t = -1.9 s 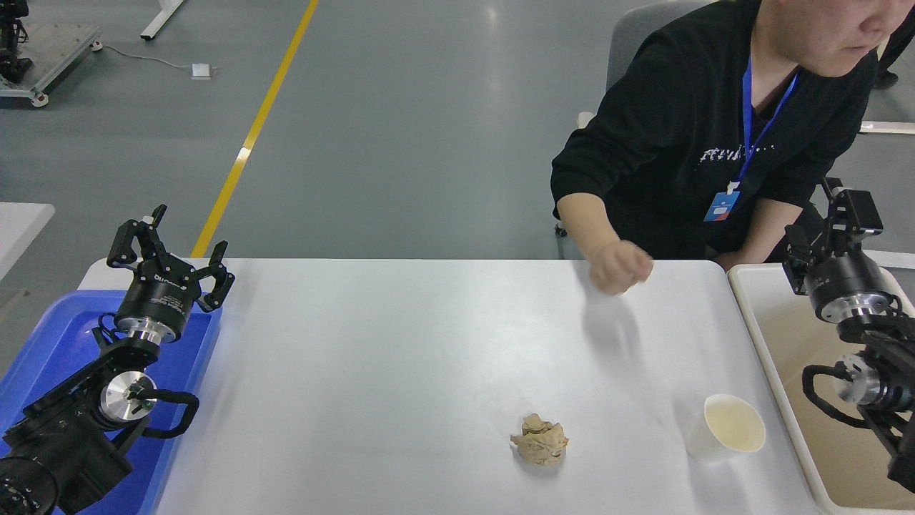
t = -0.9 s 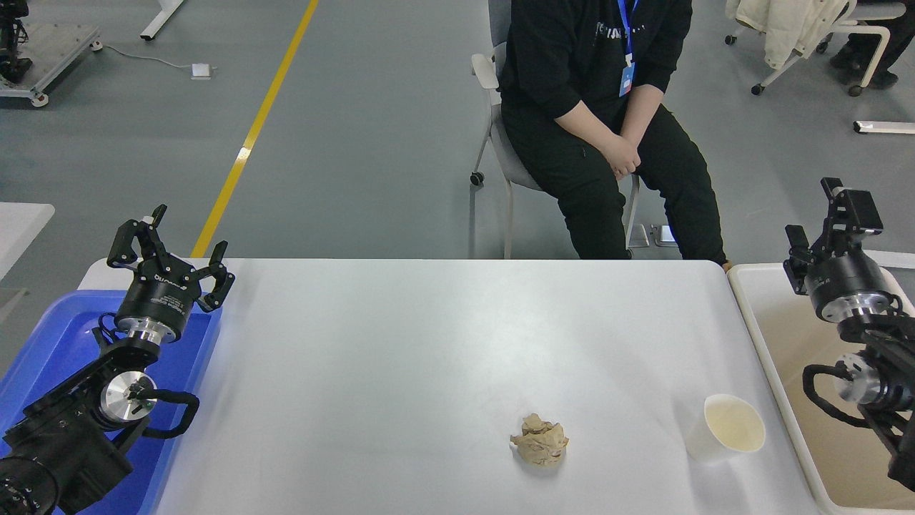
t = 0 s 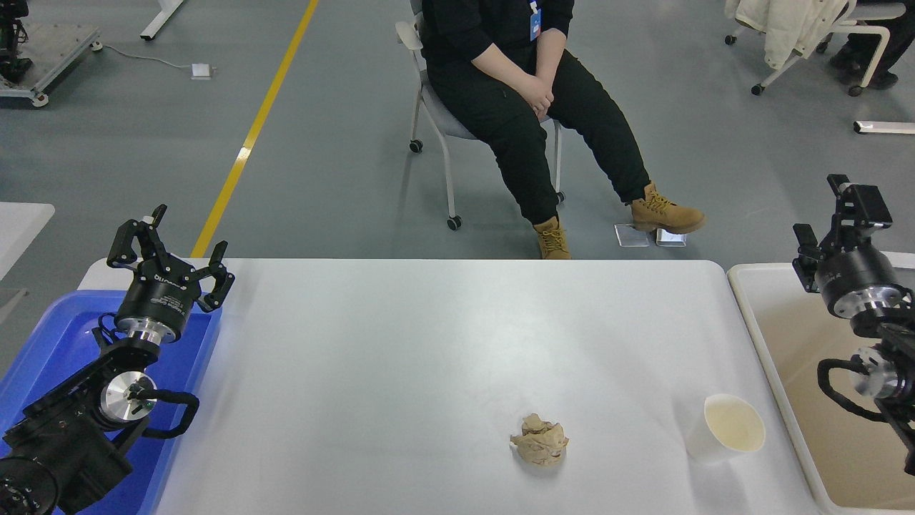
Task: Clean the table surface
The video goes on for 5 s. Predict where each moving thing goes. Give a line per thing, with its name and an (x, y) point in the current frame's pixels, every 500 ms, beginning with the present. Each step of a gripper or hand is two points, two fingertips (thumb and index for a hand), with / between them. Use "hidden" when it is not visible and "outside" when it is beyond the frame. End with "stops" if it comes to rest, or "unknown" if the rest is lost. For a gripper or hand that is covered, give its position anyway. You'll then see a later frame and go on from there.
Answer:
white paper cup: (725, 428) (725, 428) (725, 428) (725, 428) (725, 428) (725, 428) (725, 428) (724, 427) (728, 417) (728, 391) (739, 309)
right gripper: (801, 226)/(835, 177) (843, 204)/(861, 152) (856, 205)/(841, 161) (811, 261)/(790, 246) (782, 334)/(753, 356) (768, 373)/(734, 403) (757, 396)/(724, 425) (753, 394)/(726, 413) (754, 402)/(739, 402) (753, 384)/(740, 378) (769, 307)/(757, 300)
left hand: (550, 97)/(546, 112) (528, 83)/(525, 97) (519, 76)/(516, 92) (541, 70)/(538, 84) (569, 61)/(566, 72) (591, 74)/(590, 87) (610, 79)/(609, 92) (618, 79)/(617, 92) (620, 95)/(621, 109) (640, 109)/(646, 127) (656, 116)/(664, 141)
right hand: (533, 106)/(538, 120) (514, 94)/(518, 108) (506, 88)/(510, 101) (528, 80)/(533, 91) (564, 68)/(567, 79) (576, 60)/(583, 72) (581, 56)/(589, 69) (584, 57)/(593, 69) (591, 71)/(600, 83) (640, 110)/(648, 124) outside

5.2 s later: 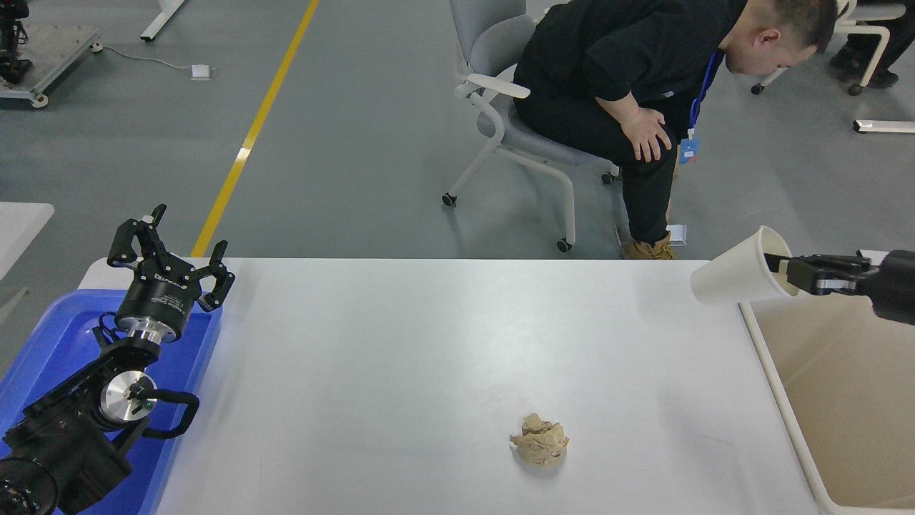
white paper cup: (745, 269) (802, 204) (893, 238) (914, 309) (897, 346) (847, 386) hidden hidden hidden hidden hidden
right gripper: (778, 269)/(766, 260) (821, 205)/(812, 195) outside outside (904, 360)/(896, 359) (899, 361)/(891, 361) outside outside outside outside outside
left hand: (662, 119)/(671, 147) (668, 120)/(677, 149) (669, 122)/(675, 150) (661, 126)/(664, 147) (666, 119)/(672, 139) (665, 114)/(672, 131) (657, 112)/(663, 128) (652, 109)/(656, 125) (642, 118)/(649, 137) (649, 75)/(663, 88) (653, 9)/(678, 11)
right hand: outside outside outside outside outside (716, 97)/(726, 103) (703, 91)/(712, 96) (680, 80)/(688, 85) (655, 47)/(662, 55) (660, 28)/(664, 40) (641, 74)/(639, 96)

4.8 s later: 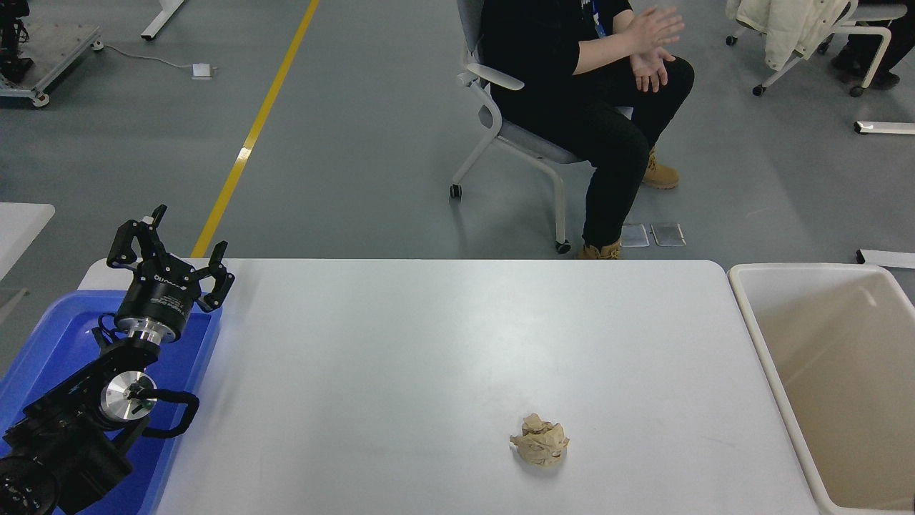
right gripper: outside (829, 157)/(905, 103) (780, 201)/(847, 155) (742, 233)/(801, 191) (738, 233)/(785, 186) (723, 228)/(737, 183) (633, 254)/(616, 236) (548, 321)/(542, 329) (526, 404)/(522, 417) (527, 421)/(523, 436) (528, 429)/(523, 448)
right hand: (672, 57)/(663, 84) (589, 102)/(597, 114) (578, 94)/(585, 108) (586, 86)/(592, 100) (619, 80)/(624, 94) (643, 80)/(646, 95) (650, 82)/(655, 97) (650, 82)/(654, 96) (649, 82)/(653, 96) stops

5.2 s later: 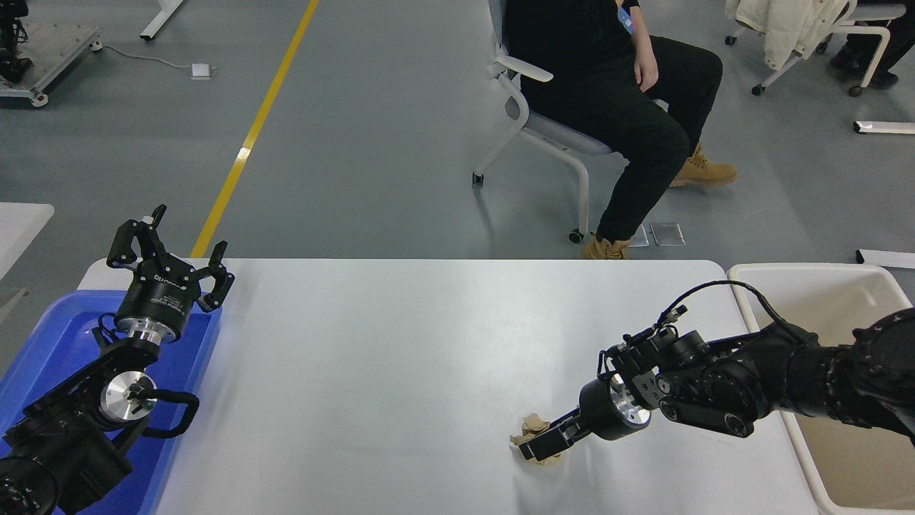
crumpled brown paper ball: (540, 441) (539, 433) (540, 375) (558, 249) (699, 177) (888, 159) hidden (893, 359) (866, 375) (866, 373) hidden
right gripper: (528, 433)/(523, 454) (529, 426)/(523, 441) (529, 368)/(524, 378) (548, 243)/(543, 245) (695, 171)/(689, 166) (889, 154)/(884, 143) outside (894, 348)/(890, 334) (868, 359)/(858, 351) (864, 349)/(852, 339) (867, 303)/(864, 277)
right hand: (638, 79)/(642, 92) (645, 86)/(645, 99) (671, 109)/(666, 121) (686, 128)/(683, 142) (701, 140)/(699, 154) (721, 159)/(719, 173) (733, 156)/(729, 173) stops

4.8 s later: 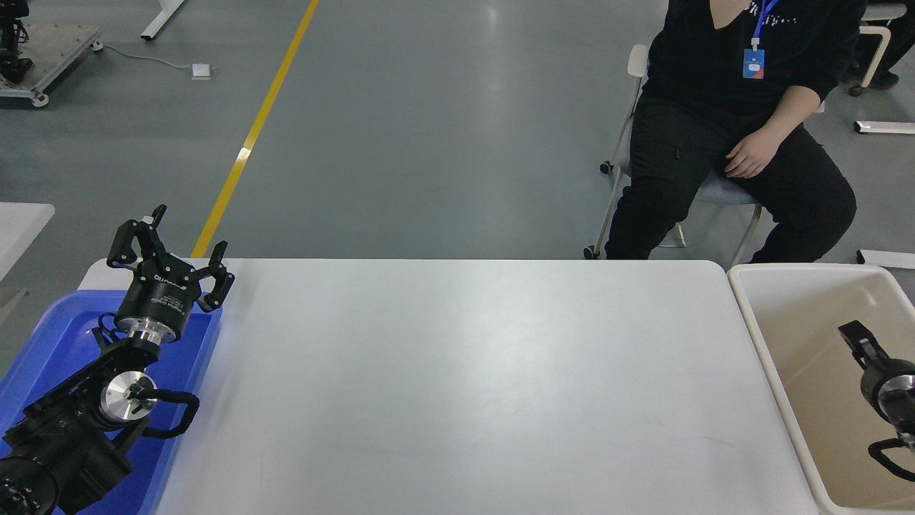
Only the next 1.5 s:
right gripper: (856, 338)/(845, 326) (883, 256)/(890, 209) (861, 148)/(910, 109) (782, 153)/(858, 114)

